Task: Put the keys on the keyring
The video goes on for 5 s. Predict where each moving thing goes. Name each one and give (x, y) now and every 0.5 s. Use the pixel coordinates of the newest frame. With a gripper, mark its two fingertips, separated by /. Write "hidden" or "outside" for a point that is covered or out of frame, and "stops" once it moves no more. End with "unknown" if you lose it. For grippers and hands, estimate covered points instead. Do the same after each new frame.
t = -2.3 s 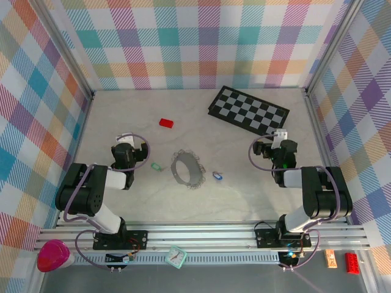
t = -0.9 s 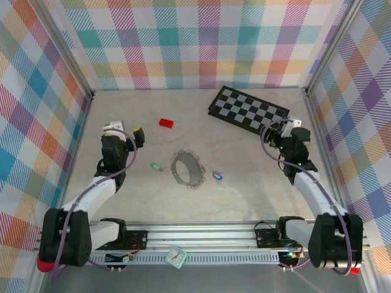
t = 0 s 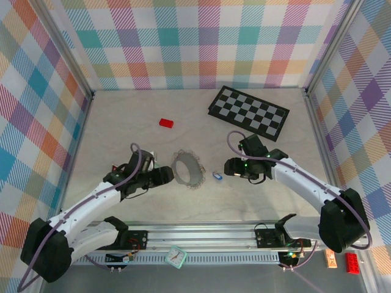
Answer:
metal keyring plate with rings: (188, 169) (188, 169) (188, 169) (188, 169) (189, 169) (189, 167) (191, 169) (196, 177) (198, 179) (200, 182) (196, 176)
robot's left gripper: (159, 179)/(172, 175) (180, 186)/(188, 184) (187, 187)/(192, 186) (189, 186)/(190, 186) (189, 185)/(190, 185) (189, 173)/(189, 173) (190, 162)/(190, 162) (194, 167)/(194, 167) (197, 172)/(197, 172) stops
robot's right gripper: (227, 171)/(241, 173) (226, 166)/(238, 169) (227, 167)/(239, 170) (228, 166)/(239, 170) (228, 166)/(239, 169) (230, 164)/(242, 166) (228, 149)/(242, 147) (219, 163)/(224, 154) (203, 176)/(205, 169) (202, 173)/(203, 168) (200, 173)/(201, 170)

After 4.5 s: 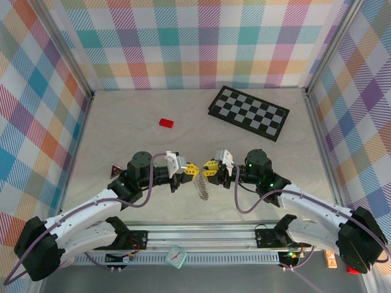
robot's right gripper: (202, 173)/(203, 168) (200, 173)/(201, 170) (200, 173)/(200, 173) (202, 172)/(202, 172) (200, 174)/(200, 174) (210, 177)/(212, 170) (204, 174)/(205, 169) (203, 174)/(203, 170) (202, 173)/(202, 173) (202, 173)/(202, 173) (207, 175)/(210, 163)

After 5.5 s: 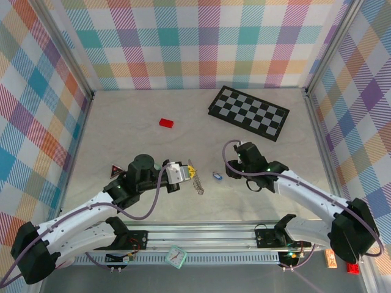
metal keyring plate with rings: (195, 178) (191, 176) (186, 174) stops
robot's left gripper: (194, 171)/(194, 171) (191, 168)/(192, 168) (182, 165)/(182, 165) stops
robot's right gripper: (228, 167)/(236, 166) (223, 172)/(231, 172) (210, 175)/(218, 174) (214, 176)/(222, 174) (213, 174)/(218, 173) (219, 179)/(226, 178) (218, 172)/(224, 172) (211, 167)/(218, 167) (216, 169)/(219, 169) stops

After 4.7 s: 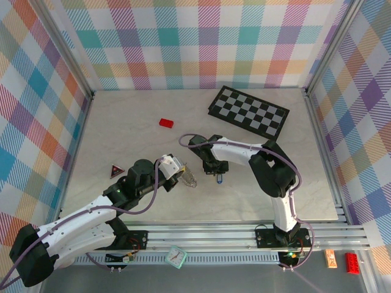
metal keyring plate with rings: (187, 175) (187, 174) (187, 175) (188, 175) (188, 175) (188, 175) (188, 176) (189, 176) (189, 177) (192, 178) (195, 180)
key with blue tag: (219, 178) (225, 176) (225, 176) (225, 176) (225, 176) (226, 177) (224, 175) (220, 170) (217, 166) (212, 168) (206, 171)
robot's left gripper: (184, 166)/(184, 166) (184, 166)/(184, 166) (184, 166)/(184, 166) (184, 166)/(184, 166) (184, 166)/(185, 166) (185, 166)/(185, 166) (185, 166)/(185, 166) (185, 167)/(185, 167) (186, 168)/(186, 168) (190, 170)/(190, 170) (194, 172)/(194, 172)
robot's right gripper: (217, 171)/(220, 171) (218, 170)/(218, 170) (222, 170)/(227, 169) (222, 173)/(229, 170) (224, 170)/(226, 169) (226, 170)/(228, 170) (227, 172)/(229, 171) (228, 171)/(228, 171) (219, 160)/(219, 160) (210, 161)/(210, 161) (204, 168)/(204, 168)

